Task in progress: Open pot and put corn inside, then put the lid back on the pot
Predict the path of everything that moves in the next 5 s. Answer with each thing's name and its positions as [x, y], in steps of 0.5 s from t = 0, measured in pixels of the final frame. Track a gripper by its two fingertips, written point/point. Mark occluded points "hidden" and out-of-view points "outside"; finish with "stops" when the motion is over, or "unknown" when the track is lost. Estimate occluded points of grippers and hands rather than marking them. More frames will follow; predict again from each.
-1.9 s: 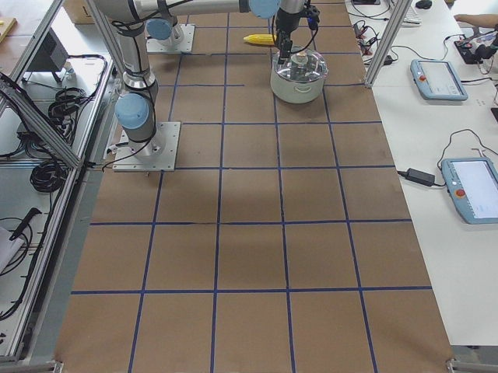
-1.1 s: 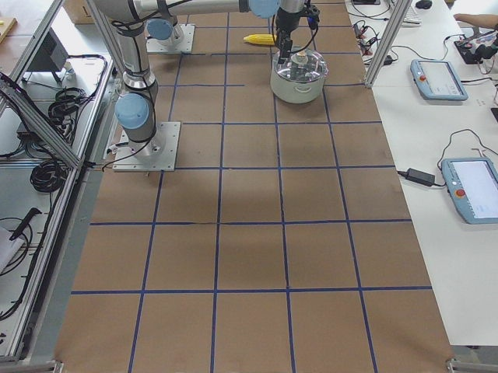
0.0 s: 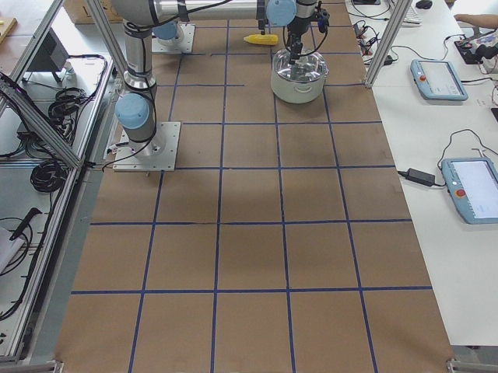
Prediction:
glass pot lid: [300, 65] [300, 65] [300, 65] [300, 65] [300, 65] [300, 65] [300, 65] [308, 63] [318, 83] [324, 99] [325, 107]
yellow corn cob: [261, 39] [261, 39] hidden hidden hidden hidden hidden hidden hidden [280, 19] hidden
robot's left gripper: [267, 23]/[263, 33] [266, 28]/[263, 37] [267, 31]/[264, 40] [267, 31]/[266, 37] [268, 16]/[267, 18] outside outside outside [274, 2]/[274, 3] [285, 30]/[286, 31] [299, 41]/[299, 42]
robot's right gripper: [289, 47]/[292, 64] [300, 45]/[302, 59] [299, 43]/[299, 56] [298, 47]/[299, 59] [301, 50]/[301, 63] [301, 52]/[301, 63] [302, 53]/[302, 60] [308, 50]/[309, 57] [321, 70]/[322, 77] [327, 92]/[328, 100] [327, 95]/[329, 103]

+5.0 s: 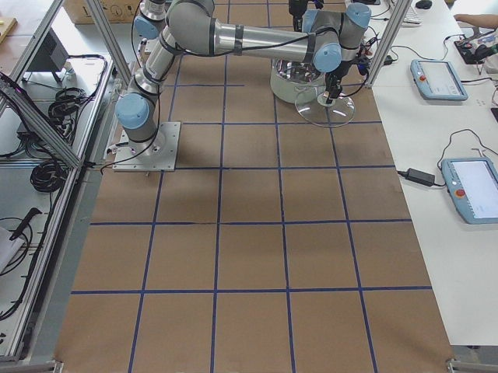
glass pot lid: [325, 106] [326, 107] [326, 102] [327, 95] [318, 77] [309, 64] [303, 62] [301, 64] stops
robot's left gripper: [298, 40]/[298, 41] [307, 48]/[307, 49] [305, 48]/[307, 54] [304, 37]/[306, 49] [298, 3]/[298, 14] outside outside outside outside outside outside
robot's right gripper: [327, 95]/[329, 103] [328, 96]/[330, 104] [328, 95]/[330, 102] [329, 89]/[331, 97] [318, 63]/[320, 70] [308, 49]/[309, 56] [304, 50]/[305, 56] [303, 53]/[303, 60] stops

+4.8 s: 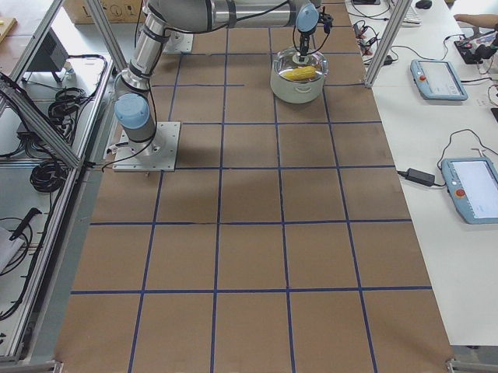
robot's right gripper: [302, 54]/[302, 61] [302, 52]/[302, 62] [308, 48]/[308, 61] [297, 50]/[299, 64] [281, 45]/[282, 60] [281, 49]/[280, 64] [279, 54]/[279, 68] [280, 52]/[280, 67] [276, 53]/[276, 68] [271, 50]/[271, 64] [287, 60]/[289, 74]

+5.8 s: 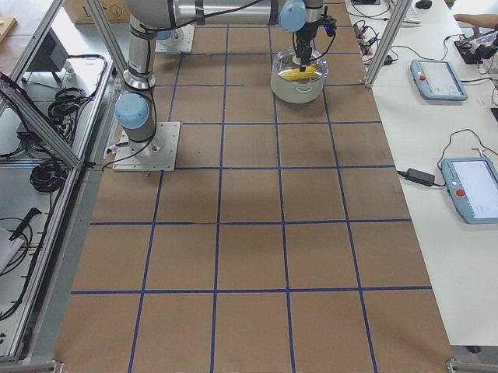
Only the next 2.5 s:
robot's right gripper: [299, 58]/[302, 71] [297, 51]/[300, 65] [288, 41]/[292, 55] [286, 37]/[289, 51] [283, 40]/[286, 54] [289, 42]/[291, 56]

